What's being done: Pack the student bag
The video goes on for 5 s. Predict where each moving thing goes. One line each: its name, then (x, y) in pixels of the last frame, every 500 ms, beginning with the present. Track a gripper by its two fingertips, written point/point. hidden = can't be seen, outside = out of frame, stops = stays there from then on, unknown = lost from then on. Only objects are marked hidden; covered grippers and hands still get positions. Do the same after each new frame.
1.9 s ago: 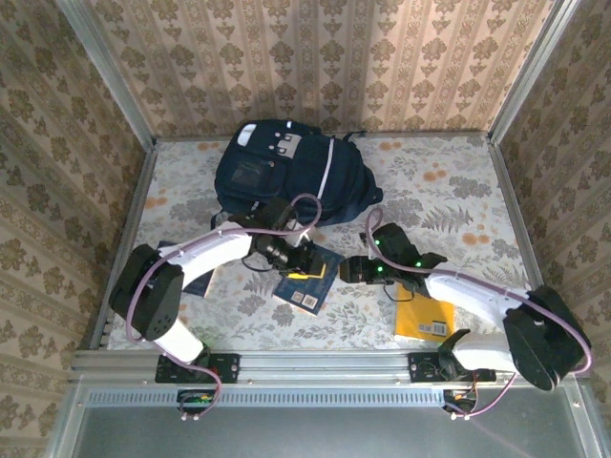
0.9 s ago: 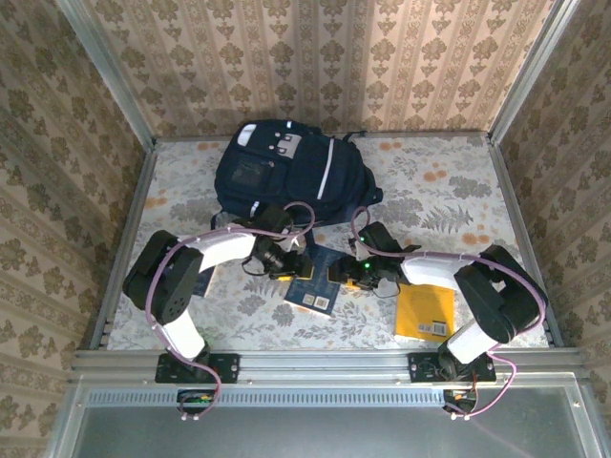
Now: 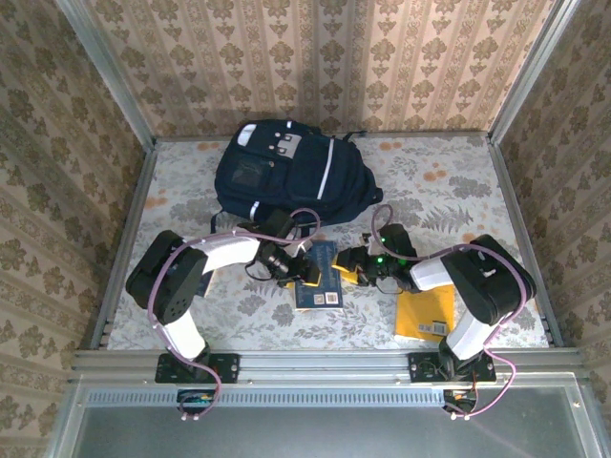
teal blue book: (318, 276) (319, 275) (336, 261) (338, 253) (339, 247) (337, 244) (337, 229) (338, 188) (351, 186) (356, 188) (379, 203)
robot's left gripper: (304, 286)/(318, 284) (310, 284)/(321, 282) (319, 270)/(327, 269) (309, 260)/(320, 256) (312, 242)/(318, 241) (321, 239)/(322, 240) (319, 237)/(319, 237) (323, 190)/(323, 190) (336, 188)/(336, 187) (341, 191)/(340, 190) (333, 176)/(343, 170)
robot's right gripper: (331, 264)/(338, 273) (331, 265)/(338, 274) (327, 255)/(332, 261) (336, 249)/(337, 250) (336, 242)/(337, 243) (333, 241)/(334, 242) (335, 239)/(338, 239) (351, 225)/(352, 228) (365, 208)/(365, 209) (365, 200)/(365, 201) (406, 216)/(407, 218)

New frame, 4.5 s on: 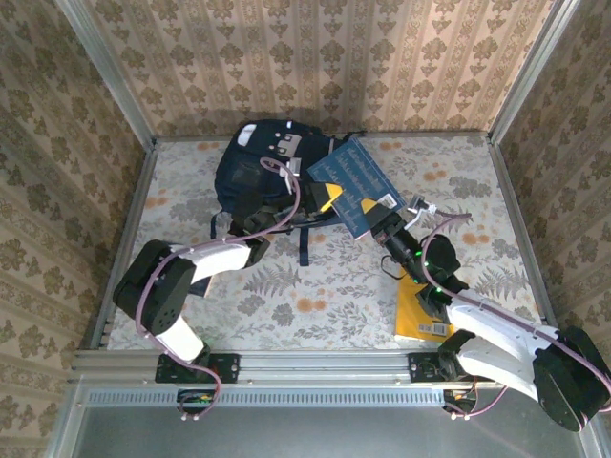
navy backpack: (296, 175) (296, 175) (296, 175) (296, 175) (296, 176) (297, 184) (306, 209) (313, 218) stops
teal blue book: (356, 188) (379, 203) (402, 219) (412, 226) (412, 227) (407, 223) (389, 219) (386, 214) (386, 213) (386, 215) (385, 219)
robot's left gripper: (341, 191)/(340, 190) (333, 177)/(343, 171) (317, 174)/(331, 170) (335, 170)/(343, 167) (335, 171)/(335, 171) (326, 166)/(327, 166) (324, 172)/(325, 172) (332, 195)/(350, 202) (345, 200)/(364, 213) (359, 204)/(372, 215) (363, 213)/(363, 214)
robot's right gripper: (365, 200)/(365, 201) (405, 216)/(407, 217) (415, 231)/(416, 233) (414, 237)/(415, 239) (414, 237)/(415, 239) (412, 231)/(414, 233) (392, 223)/(394, 225) (384, 214)/(384, 216) (386, 215)/(385, 218) (386, 217)/(386, 219) (386, 221)/(386, 223)

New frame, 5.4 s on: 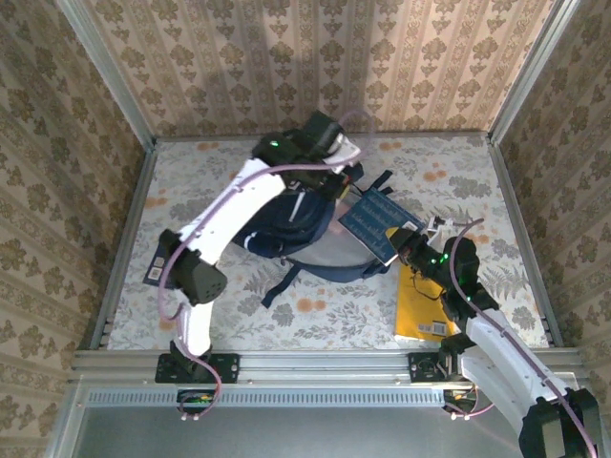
navy backpack: (307, 216) (300, 209) (300, 208) (302, 208) (298, 204) (294, 199) stops
teal blue book: (381, 225) (360, 236) (334, 228) (307, 216) hidden hidden hidden hidden hidden hidden hidden
dark navy book: (181, 268) (181, 268) (181, 268) (181, 268) (181, 268) (181, 268) (181, 268) (181, 268) (181, 268) (215, 274) (256, 280)
robot's left gripper: (342, 190)/(342, 190) (323, 172)/(323, 173) (325, 171)/(326, 172) (326, 167)/(327, 167) (324, 159)/(325, 160) (315, 151)/(315, 151) (335, 167)/(347, 168) (248, 192)/(271, 188) (190, 272)/(207, 250) (205, 277)/(223, 256) (252, 284)/(273, 268)
robot's right gripper: (387, 231)/(388, 233) (372, 245)/(373, 247) (336, 221)/(338, 223) (309, 221)/(311, 223) (276, 199)/(287, 208) (308, 208)/(326, 216) (365, 210)/(386, 212) (367, 225)/(389, 225) (354, 238)/(375, 236) (351, 241)/(372, 237) (346, 242)/(368, 239)

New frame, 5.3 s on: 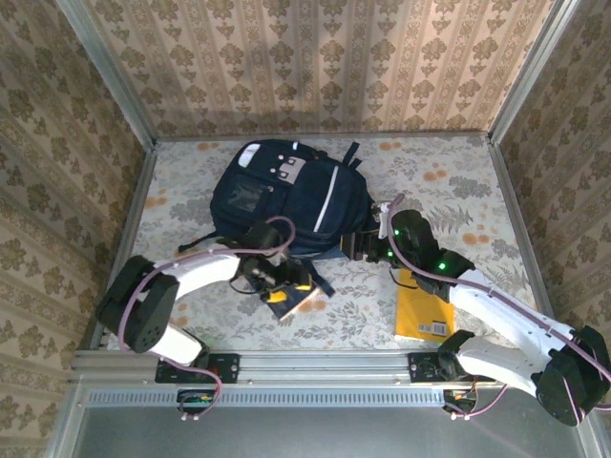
dark navy book: (281, 284) (287, 288) (293, 291) (301, 297) (308, 304) (311, 305) (316, 298) (329, 289) (336, 287) stops
robot's left gripper: (285, 298)/(307, 288) (302, 295)/(324, 295) (262, 260)/(288, 258) (274, 269)/(299, 268) (276, 286)/(301, 286) (277, 286)/(302, 286) (280, 291)/(304, 290) (302, 303)/(326, 304) (305, 271)/(330, 277) (311, 270)/(336, 275) (322, 280)/(345, 285)
robot's right gripper: (343, 238)/(364, 235) (344, 243)/(365, 240) (324, 282)/(341, 273) (330, 298)/(347, 290) (339, 311)/(358, 304) (338, 316)/(355, 313) (335, 300)/(352, 306) (344, 246)/(364, 254) (359, 267)/(377, 272) (353, 298)/(372, 304) (354, 290)/(371, 302)

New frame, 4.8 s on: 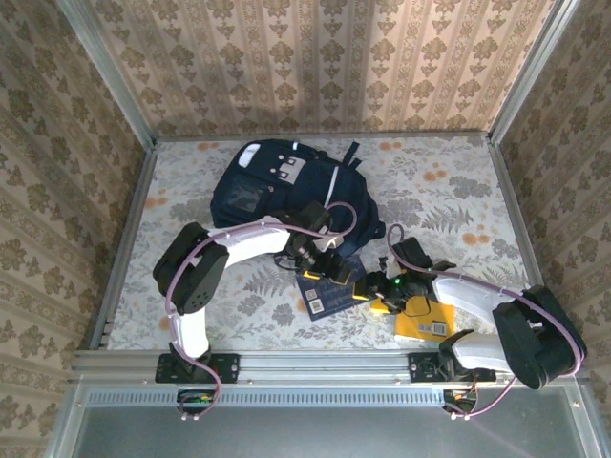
navy backpack: (294, 200) (291, 196) (291, 196) (290, 194) (288, 192) stops
dark navy book: (336, 287) (336, 279) (336, 279) (345, 279) (352, 278) (357, 275) (358, 268) (356, 257) (355, 247) stops
robot's left gripper: (320, 277)/(343, 282) (315, 263)/(338, 267) (309, 265)/(334, 270) (325, 278)/(349, 282) (331, 279)/(354, 283) (331, 278)/(354, 283) (339, 280)/(361, 285) (319, 252)/(343, 256) (323, 234)/(342, 240) (334, 237)/(340, 244) (339, 240)/(339, 241)
robot's right gripper: (354, 295)/(370, 306) (357, 276)/(372, 288) (357, 275)/(372, 288) (370, 263)/(385, 277) (368, 256)/(379, 272) (363, 247)/(371, 260) (361, 263)/(365, 269) (371, 248)/(373, 250) (355, 235)/(355, 234) stops

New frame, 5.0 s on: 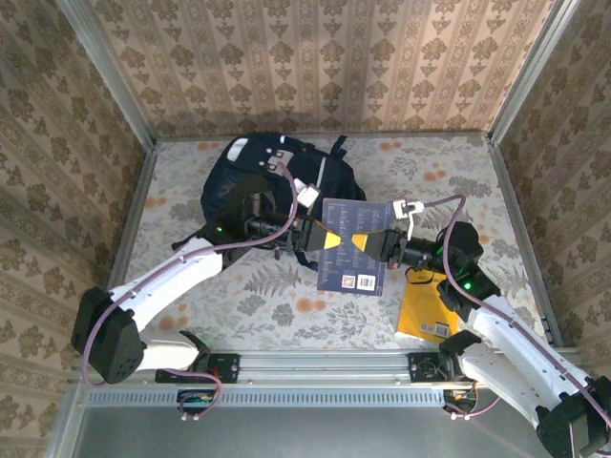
navy backpack: (284, 191) (284, 191) (284, 191) (284, 191) (284, 191) (284, 191) (285, 192) (294, 206) (302, 218) (309, 226) (306, 226)
dark navy book: (353, 247) (348, 224) (342, 200) (346, 195) (378, 202) (399, 222) (399, 234) (391, 232) (381, 229) (369, 227) (367, 227)
robot's left gripper: (339, 240)/(339, 241) (328, 223)/(329, 223) (324, 199)/(324, 198) (331, 198)/(332, 197) (312, 202)/(324, 197) (311, 188)/(328, 185) (326, 193)/(331, 193) (323, 191)/(324, 191) (316, 192)/(319, 192) (337, 204)/(356, 217) (345, 223)/(364, 239)
robot's right gripper: (353, 237)/(353, 236) (357, 235)/(361, 233) (364, 222)/(365, 223) (358, 214)/(358, 216) (381, 217)/(382, 218) (404, 243)/(406, 244) (402, 251)/(404, 252) (405, 240)/(407, 241) (369, 233)/(370, 235) stops

